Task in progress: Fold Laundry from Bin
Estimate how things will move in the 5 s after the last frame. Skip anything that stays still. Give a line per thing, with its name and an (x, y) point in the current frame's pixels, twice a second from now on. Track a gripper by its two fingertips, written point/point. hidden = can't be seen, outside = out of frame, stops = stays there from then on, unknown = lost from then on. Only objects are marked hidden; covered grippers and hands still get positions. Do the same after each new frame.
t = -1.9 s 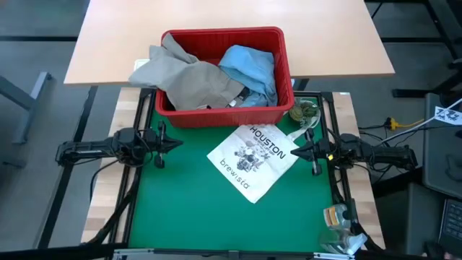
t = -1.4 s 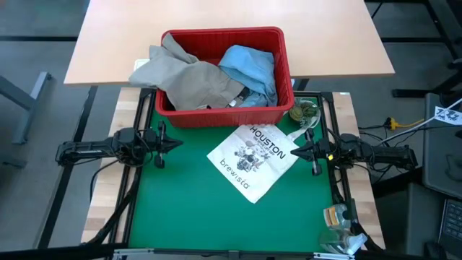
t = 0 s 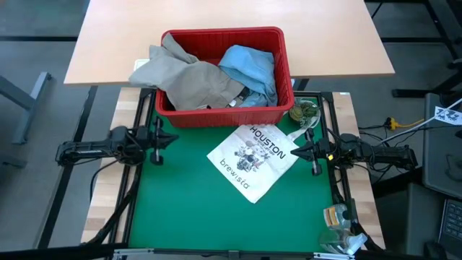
robot's left gripper: (179, 137)/(179, 137) (173, 132)/(173, 132) (168, 115)/(169, 122) (170, 103)/(172, 111) (175, 88)/(181, 93) (172, 101)/(178, 103) (167, 96)/(174, 96) (168, 94)/(175, 94) (178, 88)/(179, 88) (184, 72)/(184, 72) (184, 70)/(184, 70)
robot's right gripper: (290, 154)/(290, 153) (290, 154)/(290, 153) (290, 154)/(290, 153) (290, 152)/(290, 152) (290, 152)/(290, 152) (290, 152)/(290, 152) (290, 152)/(290, 152) (290, 152)/(290, 152) (290, 152)/(290, 151) (294, 140)/(294, 137) (301, 134)/(301, 123)

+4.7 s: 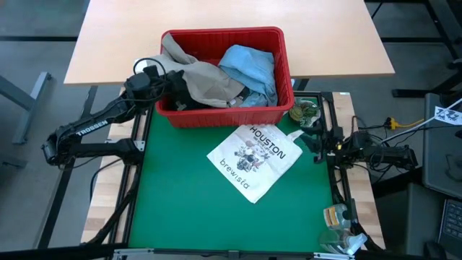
grey-beige shorts: (192, 75) (192, 75) (192, 75) (192, 75) (192, 75) (192, 75) (193, 75) (195, 78) (197, 84) (198, 88) (199, 90)
robot's left gripper: (184, 71)/(184, 71) (184, 70)/(184, 70) (184, 71)/(184, 71) (184, 71)/(184, 71) (185, 72)/(185, 72) (185, 72)/(185, 72) (186, 72)/(186, 72) (194, 82)/(194, 82) (200, 96)/(200, 96) (202, 124)/(202, 128) (195, 149)/(194, 153)
robot's right gripper: (300, 137)/(300, 129) (288, 127)/(292, 115) (252, 116)/(258, 105) (224, 113)/(227, 101) (221, 108)/(224, 97) (220, 112)/(222, 102) (221, 106)/(222, 104) (231, 95)/(231, 95) (247, 92)/(247, 92) (254, 89)/(254, 88) (260, 93)/(260, 93)

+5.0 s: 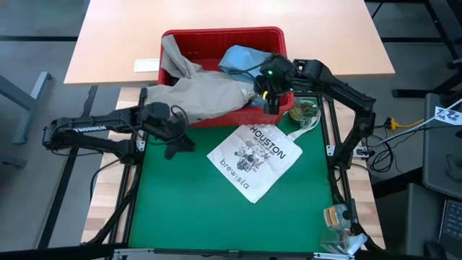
robot's left gripper: (195, 147)/(195, 151) (183, 160)/(184, 162) (187, 160)/(187, 161) (182, 135)/(182, 135) (179, 141)/(179, 142) (177, 131)/(179, 139) (169, 123)/(172, 131) (171, 119)/(175, 127) (174, 119)/(178, 126) (176, 125)/(177, 125) (184, 143)/(184, 143)
robot's right gripper: (259, 93)/(259, 92) (268, 96)/(268, 95) (270, 95)/(271, 95) (271, 95)/(271, 94) (270, 96)/(270, 95) (270, 97)/(270, 96) (270, 97)/(270, 96) (269, 96)/(269, 96) (269, 96)/(269, 96) (269, 96)/(269, 96) (273, 103)/(273, 102)

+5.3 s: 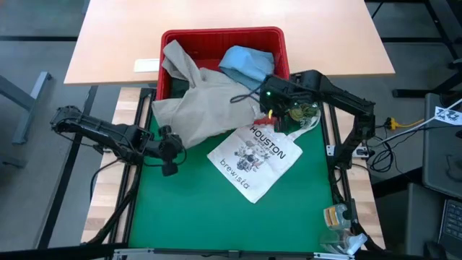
grey-beige shorts: (204, 102) (208, 116) (217, 135) (229, 155) (238, 173) (240, 182) (239, 186) stops
robot's left gripper: (183, 153)/(183, 153) (178, 171)/(178, 171) (176, 194)/(176, 194) (178, 213)/(178, 213) (183, 226)/(183, 226) (182, 228)/(182, 229) (190, 215)/(191, 221) (185, 201)/(187, 204) (184, 198)/(186, 200) (184, 197)/(187, 199) (186, 195)/(189, 197)
robot's right gripper: (269, 115)/(269, 115) (270, 142)/(270, 142) (281, 172)/(281, 171) (289, 199)/(288, 199) (294, 217)/(294, 216) (297, 229)/(296, 227) (298, 230)/(298, 228) (302, 229)/(300, 222) stops

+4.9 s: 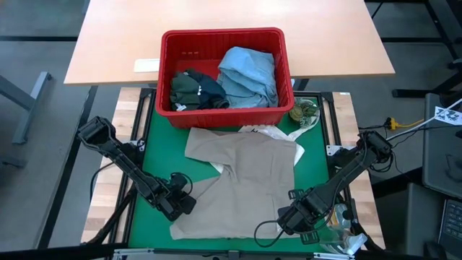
robot's left gripper: (185, 195)/(189, 198) (186, 194)/(189, 197) (189, 191)/(189, 191) (186, 184)/(186, 184) (183, 178)/(183, 178) (178, 170)/(178, 170) (171, 173)/(176, 175) (163, 183)/(169, 186) (171, 186)/(176, 189) stops
robot's right gripper: (301, 227)/(299, 219) (301, 227)/(299, 219) (295, 221)/(293, 213) (289, 210)/(288, 203) (292, 208)/(291, 201) stops

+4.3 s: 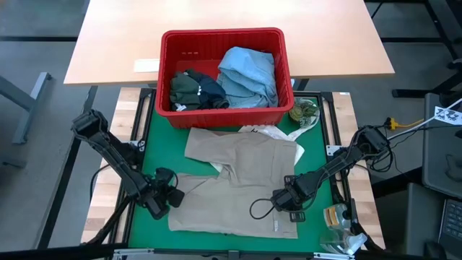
robot's left gripper: (170, 188)/(175, 191) (172, 187)/(177, 189) (172, 187)/(177, 189) (177, 190)/(181, 192) (181, 183)/(181, 183) (172, 180)/(172, 180) (170, 179)/(174, 181) (169, 180)/(174, 183) (188, 177)/(192, 180) (187, 172)/(192, 175) (182, 175)/(187, 178)
robot's right gripper: (293, 208)/(292, 201) (293, 208)/(292, 201) (293, 208)/(292, 201) (292, 208)/(291, 201) (292, 208)/(291, 201) (293, 208)/(292, 201) (292, 208)/(292, 201) (293, 198)/(292, 191) (285, 192)/(285, 185) (290, 197)/(289, 190) (299, 201)/(298, 194)

